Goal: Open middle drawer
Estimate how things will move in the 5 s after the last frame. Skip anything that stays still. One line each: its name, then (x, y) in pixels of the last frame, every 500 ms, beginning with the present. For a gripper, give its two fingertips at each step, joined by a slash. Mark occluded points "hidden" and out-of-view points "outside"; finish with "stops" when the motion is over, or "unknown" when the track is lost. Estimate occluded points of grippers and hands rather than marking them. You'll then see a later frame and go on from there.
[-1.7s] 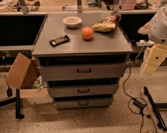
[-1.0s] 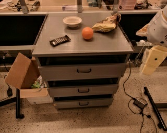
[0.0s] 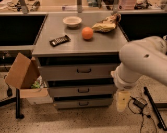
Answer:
robot gripper: (111, 73)/(120, 111) (108, 82)/(116, 117) (109, 88)/(115, 120) (111, 92)/(116, 120) (108, 93)/(115, 119) (107, 90)/(114, 116) (105, 88)/(113, 112) (104, 84)/(112, 108) (103, 82)/(111, 105) (102, 82)/(109, 103) (102, 83)/(107, 101)

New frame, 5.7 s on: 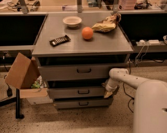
grey drawer with black handle: (83, 88) (83, 90) (83, 91) (83, 91) (83, 92) (83, 92) (83, 92) (83, 92) (83, 93) (84, 94) (84, 95)
robot gripper: (102, 84)/(104, 98) (102, 87)/(104, 97) (102, 89)/(104, 97) (102, 89)/(103, 97) (102, 90)/(103, 97) (100, 86)/(107, 104) (100, 86)/(109, 107) (100, 89)/(110, 112) (100, 92)/(110, 114) (101, 95)/(107, 111) (100, 96)/(104, 106)

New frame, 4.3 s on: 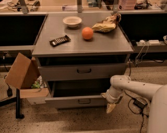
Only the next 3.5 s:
grey drawer with black handle: (84, 94) (84, 95) (84, 96) (84, 97) (84, 98) (84, 100) (85, 102) (85, 103)
robot gripper: (101, 94)/(108, 113) (101, 96)/(105, 107) (101, 97)/(104, 106) (101, 99)/(104, 106) (102, 102)/(105, 108) (102, 105)/(105, 111) (103, 109)/(105, 114) (103, 109)/(105, 115)

